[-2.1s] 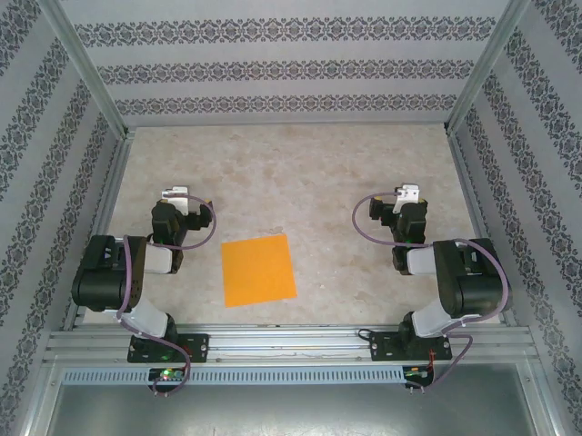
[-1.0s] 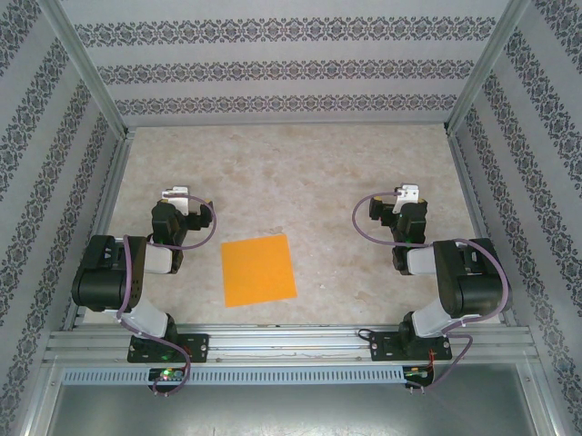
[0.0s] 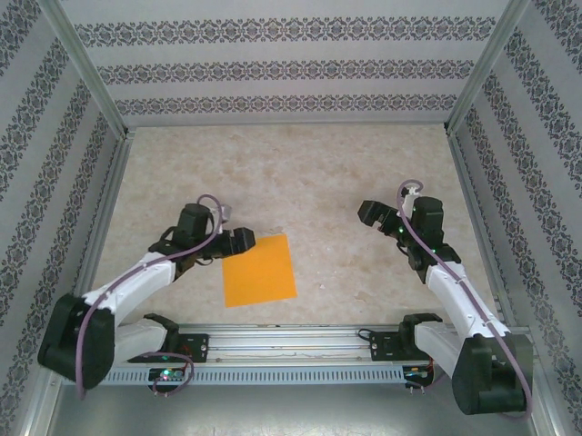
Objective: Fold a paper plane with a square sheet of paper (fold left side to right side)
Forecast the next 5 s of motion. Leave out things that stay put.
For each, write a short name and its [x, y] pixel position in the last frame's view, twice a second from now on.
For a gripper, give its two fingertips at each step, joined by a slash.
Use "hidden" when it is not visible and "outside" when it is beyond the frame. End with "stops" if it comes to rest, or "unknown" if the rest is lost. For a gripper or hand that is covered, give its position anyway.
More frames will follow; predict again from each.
orange square paper: [258, 270] [266, 264] [290, 239] [292, 236] [292, 235] [295, 235] [296, 233] [292, 235] [303, 221] [306, 208] [296, 201]
robot's left gripper: [241, 242]/[256, 237] [263, 254]/[274, 249] [288, 229]/[299, 226] [287, 218]/[299, 216] [271, 244]/[279, 242] [274, 245]/[280, 243] [276, 244]/[282, 242] [276, 243]/[285, 241] [239, 225]/[259, 219] [250, 205]/[259, 214] [263, 194]/[265, 210]
robot's right gripper: [363, 203]/[387, 211] [365, 206]/[389, 214] [364, 212]/[390, 221] [338, 210]/[366, 214] [306, 209]/[334, 206] [301, 217]/[326, 214] [295, 222]/[319, 217] [295, 227]/[306, 225] [298, 215]/[303, 216] [309, 195]/[310, 193] [297, 197]/[296, 194]

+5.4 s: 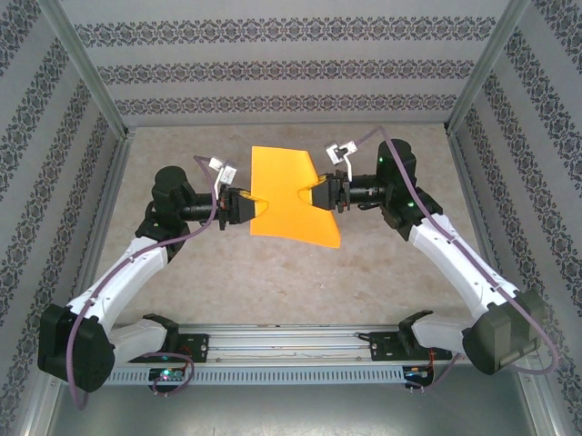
orange square paper: [289, 195] [287, 218] [280, 235] [279, 239] [281, 240] [286, 239] [290, 239] stops
robot's left gripper: [268, 203]/[268, 204] [267, 221]/[267, 221] [258, 245]/[258, 245] [258, 244]/[258, 244] [257, 242]/[263, 241] [271, 237]/[284, 234] [284, 243]/[292, 241] [288, 242]/[288, 242] [288, 242]/[288, 242] [286, 242]/[292, 241] [271, 237]/[286, 236]
robot's right gripper: [300, 193]/[300, 189] [313, 195]/[326, 192] [313, 219]/[317, 219] [306, 235]/[306, 235] [306, 238]/[307, 238] [305, 238]/[306, 238] [304, 238]/[304, 238] [305, 229]/[312, 231] [292, 227]/[302, 231] [292, 231]/[292, 231] [297, 232]/[297, 232]

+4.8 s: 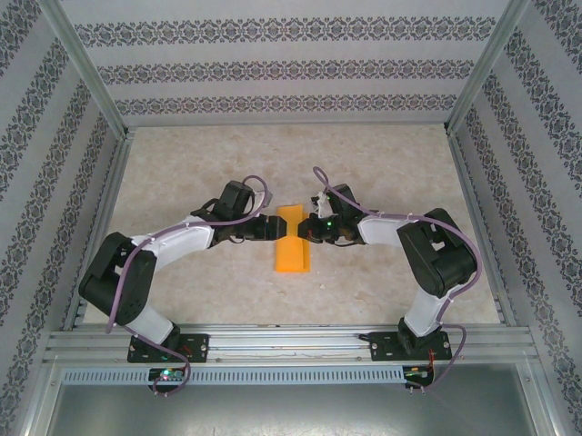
robot's left gripper: [273, 230]/[288, 230] [275, 240]/[291, 238] [278, 239]/[289, 238] [278, 240]/[289, 239] [278, 240]/[290, 239] [278, 240]/[291, 240] [278, 240]/[291, 240] [278, 240]/[291, 240] [278, 240]/[291, 240] [274, 238]/[290, 238] [297, 234]/[298, 234]
robot's right gripper: [295, 232]/[296, 232] [299, 234]/[299, 234] [299, 234]/[303, 235] [318, 220]/[329, 223] [327, 224]/[338, 227] [326, 224]/[338, 227] [325, 225]/[335, 228] [304, 234]/[305, 234] [304, 240]/[305, 240] stops

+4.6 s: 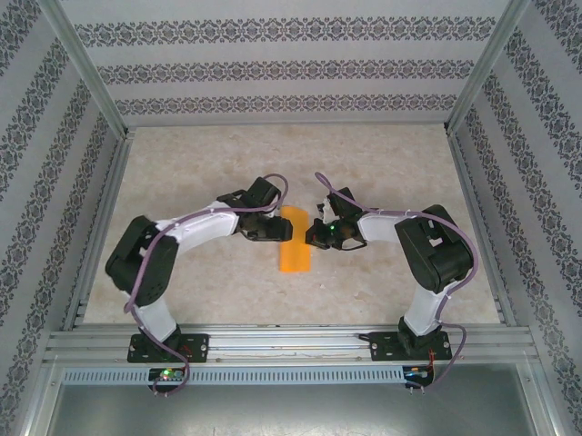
robot's left gripper: [274, 235]/[290, 235] [297, 238]/[298, 238] [287, 243]/[287, 243] [276, 244]/[276, 244] [289, 237]/[289, 237] [292, 246]/[292, 246] [292, 246]/[292, 246] [292, 246]/[292, 246] [292, 246]/[292, 246] [285, 260]/[285, 260] [285, 270]/[285, 270]
robot's right gripper: [305, 240]/[305, 240] [305, 240]/[305, 240] [305, 240]/[306, 240] [305, 240]/[306, 240] [306, 240]/[306, 240] [305, 240]/[306, 240] [304, 237]/[305, 237] [290, 224]/[290, 224] [292, 229]/[292, 229] stops

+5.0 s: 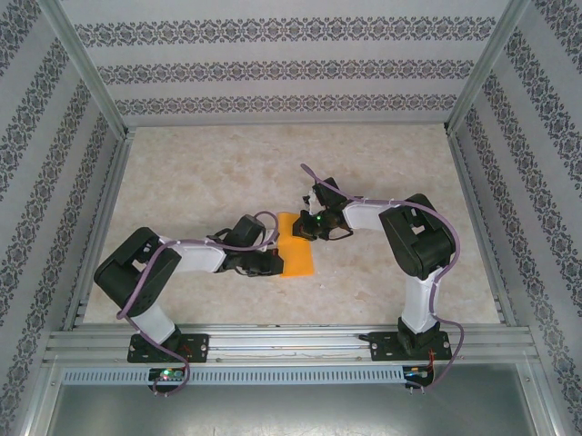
robot's left gripper: [285, 271]/[285, 271] [282, 278]/[282, 278] [288, 249]/[288, 249] [291, 247]/[291, 247] [292, 249]/[292, 249] [292, 249]/[292, 249] [294, 246]/[294, 246] [293, 238]/[293, 238] [291, 238]/[291, 238] [290, 231]/[291, 231] [288, 216]/[288, 216]
robot's right gripper: [293, 232]/[293, 233] [293, 232]/[293, 233] [293, 232]/[293, 232] [293, 232]/[294, 232] [296, 227]/[297, 227] [295, 248]/[295, 248] [297, 257]/[298, 258] stops

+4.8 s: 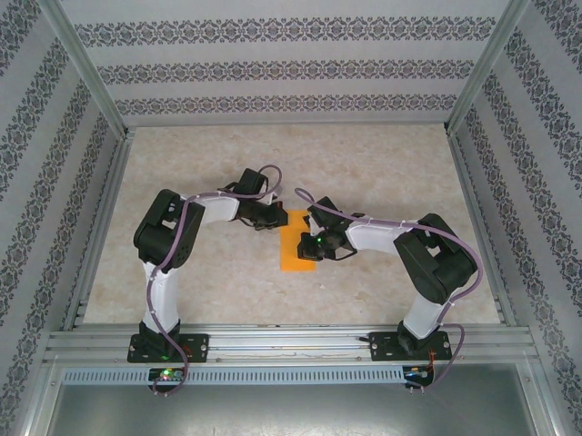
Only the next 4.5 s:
robot's left gripper: [288, 222]/[288, 222] [288, 212]/[288, 212] [276, 195]/[276, 195] [281, 220]/[281, 220] [290, 239]/[290, 239] stops
robot's right gripper: [299, 255]/[299, 255] [299, 253]/[299, 253] [299, 253]/[299, 253] [299, 254]/[300, 254] [299, 254]/[300, 254] [296, 252]/[302, 253] [312, 258]/[321, 262] [309, 261]/[317, 266] [305, 257]/[311, 260] [304, 249]/[309, 253]

